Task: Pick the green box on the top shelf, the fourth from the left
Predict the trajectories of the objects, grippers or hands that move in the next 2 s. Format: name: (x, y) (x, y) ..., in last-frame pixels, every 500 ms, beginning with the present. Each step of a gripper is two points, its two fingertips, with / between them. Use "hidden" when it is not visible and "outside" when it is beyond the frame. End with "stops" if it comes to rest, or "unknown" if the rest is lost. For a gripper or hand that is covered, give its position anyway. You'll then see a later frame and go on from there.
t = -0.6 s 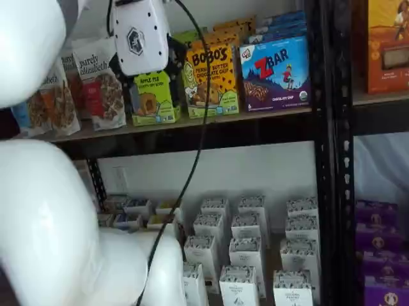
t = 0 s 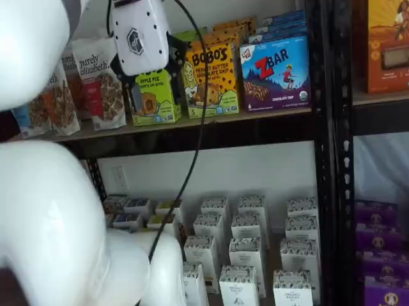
white gripper with black fingers: (137, 112)/(177, 104) (134, 108)/(172, 96) (127, 101)/(164, 85) (121, 95)/(156, 81) (116, 91)/(150, 76)

